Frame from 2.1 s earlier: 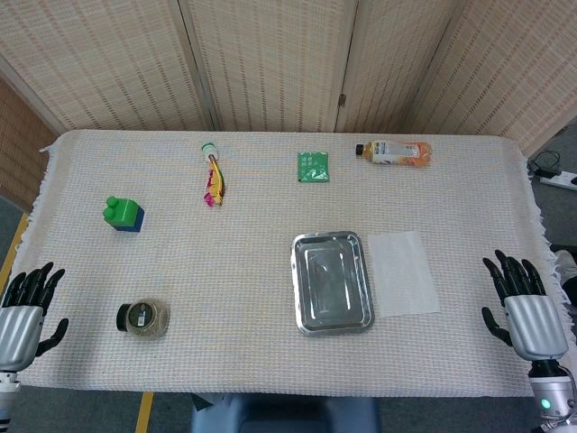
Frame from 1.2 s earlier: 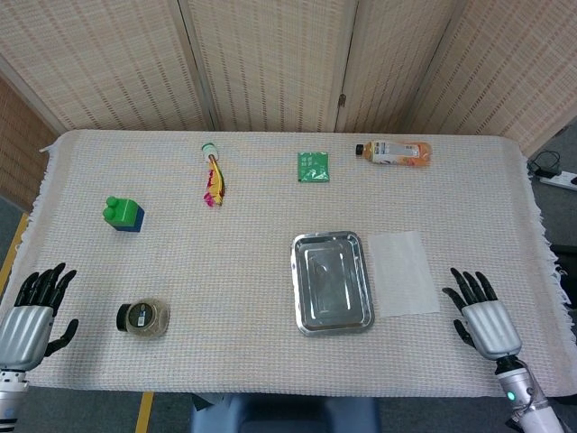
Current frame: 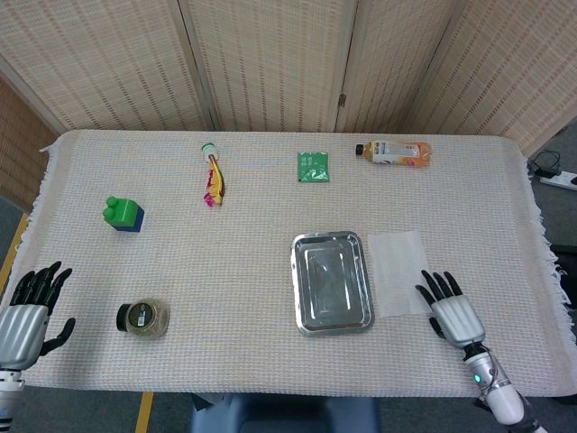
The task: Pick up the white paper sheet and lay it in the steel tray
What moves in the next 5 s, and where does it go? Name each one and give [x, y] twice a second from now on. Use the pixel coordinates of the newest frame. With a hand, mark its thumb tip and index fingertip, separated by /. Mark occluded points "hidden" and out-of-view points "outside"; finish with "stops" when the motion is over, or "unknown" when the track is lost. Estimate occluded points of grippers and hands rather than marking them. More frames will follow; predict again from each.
white paper sheet: [403, 273] [402, 272] [402, 278] [400, 278] [401, 269] [397, 262] [368, 253] [342, 264] [334, 277] stops
right robot hand: [432, 318]/[417, 286] [426, 313]/[411, 284] [424, 313]/[414, 290] [426, 311]/[423, 301] [428, 296]/[428, 287] [416, 275]/[418, 265] [392, 272]/[392, 262] [370, 293]/[370, 285] [354, 313]/[358, 304] [347, 320]/[353, 309] [346, 320]/[343, 291]

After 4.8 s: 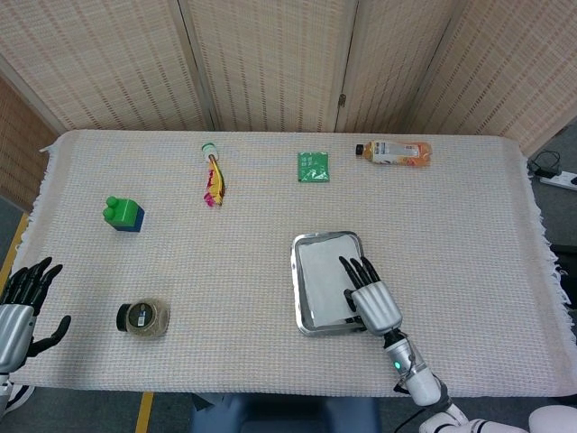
right robot hand: [347, 320]/[353, 309] [343, 319]/[328, 264] [347, 322]/[327, 271] [350, 324]/[326, 277] [341, 330]/[322, 281] [341, 330]/[322, 279] [357, 312]/[327, 267] [388, 345]/[357, 300] [386, 352]/[357, 308] [377, 351]/[348, 308] [374, 351]/[345, 307]

